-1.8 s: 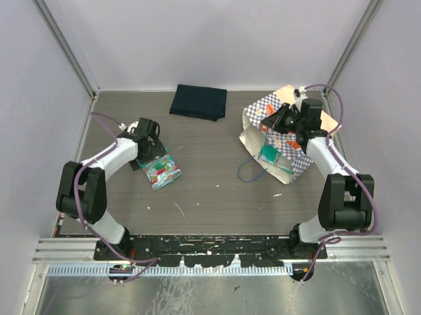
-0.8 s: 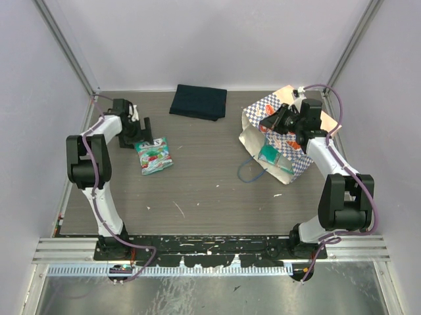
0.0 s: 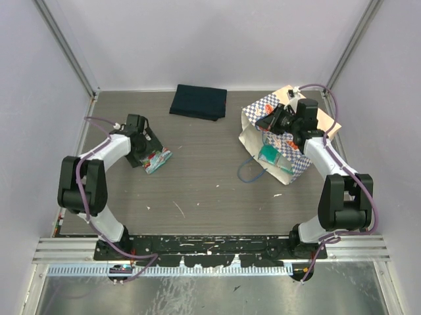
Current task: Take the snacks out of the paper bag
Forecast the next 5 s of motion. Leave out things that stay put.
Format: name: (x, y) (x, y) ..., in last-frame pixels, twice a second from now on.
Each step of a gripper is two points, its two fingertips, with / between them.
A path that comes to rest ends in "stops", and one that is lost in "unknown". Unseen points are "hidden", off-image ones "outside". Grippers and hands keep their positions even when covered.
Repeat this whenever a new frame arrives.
teal candy packet: (150, 154) (153, 144) (137, 142) stops
robot's left gripper: (142, 163)/(160, 151) (144, 156)/(161, 144) (116, 149)/(138, 146) (118, 139)/(140, 136) (152, 138)/(170, 139) (212, 166)/(226, 181) (227, 171)/(234, 189) (238, 173)/(254, 177) (253, 163)/(268, 158) (254, 162)/(266, 157) (250, 159)/(259, 158)
robot's right gripper: (256, 123)/(256, 123) (256, 124)/(256, 124) (255, 124)/(255, 124) (254, 124)/(254, 124) (254, 124)/(254, 124) (255, 124)/(255, 124) (255, 123)/(255, 123) (256, 121)/(256, 121) (260, 119)/(260, 120) (264, 119)/(264, 119) (264, 120)/(265, 120)

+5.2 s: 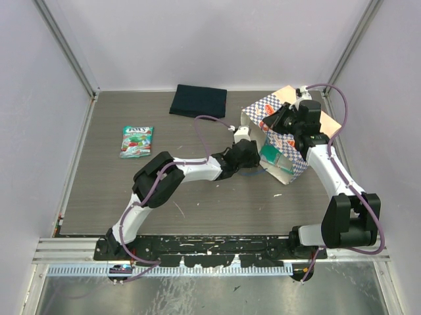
teal candy packet: (277, 157) (277, 157) (277, 157) (277, 157) (277, 157) (275, 159) (272, 161) (259, 170) (244, 179) (186, 159) (151, 169)
robot's left gripper: (251, 158)/(259, 158) (258, 154)/(266, 154) (257, 156)/(262, 157) (258, 158)/(263, 158) (256, 157)/(265, 158) (260, 159)/(261, 159) (253, 163)/(253, 163) (247, 166)/(247, 166) (228, 178)/(228, 178) (170, 140)/(171, 141) (144, 145)/(144, 145)

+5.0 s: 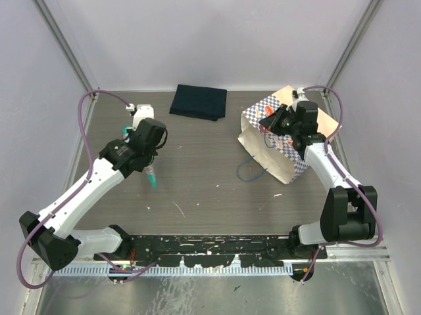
teal candy packet: (149, 171) (154, 165) (151, 167) (161, 166) (184, 167) (191, 175) (191, 175) (191, 175) (190, 173) stops
robot's left gripper: (144, 145)/(144, 145) (135, 146)/(135, 146) (137, 145)/(138, 145) (160, 141)/(161, 141) (207, 163)/(208, 164) (225, 181)/(225, 181) (178, 159)/(199, 154) (187, 174)/(205, 162) (184, 167)/(204, 165) (164, 152)/(187, 151) (179, 171)/(199, 159)

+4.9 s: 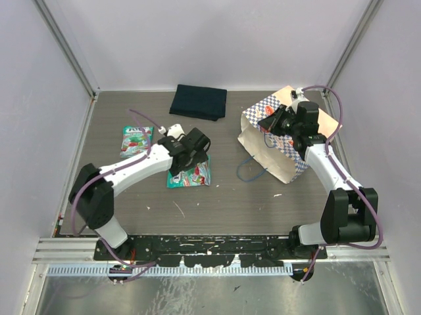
teal candy packet: (137, 142) (137, 142) (137, 142) (137, 142) (137, 142) (137, 142) (135, 140) (130, 136) (124, 132) (119, 132) (118, 132)
teal candy packet: (188, 171) (188, 171) (189, 171) (193, 164) (188, 156) (176, 152) (160, 151) (150, 144) (149, 136) (148, 129) (155, 132)
robot's left gripper: (179, 169)/(200, 159) (176, 179)/(191, 162) (187, 183)/(194, 163) (187, 175)/(198, 160) (174, 158)/(195, 159) (159, 154)/(179, 158) (144, 153)/(164, 158) (134, 146)/(154, 150) (135, 132)/(155, 136) (138, 126)/(157, 130) (149, 131)/(167, 136)

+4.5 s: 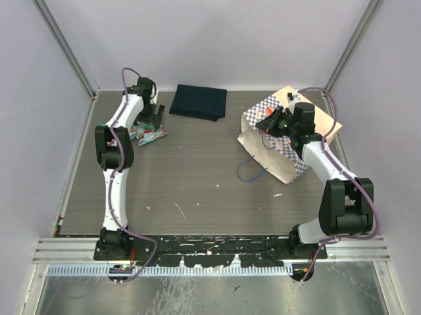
teal candy packet: (118, 132) (118, 132) (118, 132) (118, 132) (118, 132) (121, 135) (124, 140) (126, 144) stops
teal candy packet: (148, 129) (155, 133) (162, 136) stops
checkered paper bag: (286, 134) (286, 134) (286, 134) (286, 134) (286, 134) (286, 134) (286, 134) (282, 133) (269, 134) (258, 139) (261, 137)
robot's left gripper: (138, 126)/(157, 130) (150, 131)/(167, 136) (152, 130)/(169, 136) (109, 123)/(131, 119) (107, 134)/(128, 128) (112, 136)/(131, 129) (118, 147)/(138, 143) (150, 122)/(174, 126) (154, 143)/(177, 145) (159, 144)/(181, 145) (204, 148)/(224, 153)
robot's right gripper: (257, 125)/(257, 125) (257, 125)/(257, 125) (256, 124)/(256, 125) (255, 124)/(256, 124) (254, 124)/(255, 124) (254, 124)/(256, 124) (254, 124)/(255, 124) (251, 122)/(251, 122) (208, 132)/(208, 132) (256, 121)/(256, 121) (253, 124)/(253, 124)

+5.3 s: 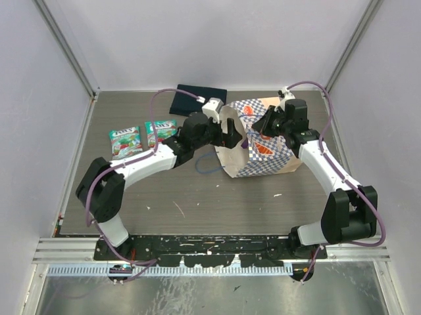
purple candy packet: (257, 143) hidden hidden hidden hidden (252, 144) (242, 147) (236, 159) (234, 163) stops
robot's left gripper: (222, 132)/(241, 137) (238, 145)/(252, 155) (252, 138)/(267, 145) (259, 132)/(275, 138) (266, 135)/(267, 136) (246, 148)/(247, 149) (235, 152)/(237, 153) (221, 148)/(237, 160) (209, 161)/(226, 167) (211, 172)/(223, 168) (221, 171)/(222, 170)

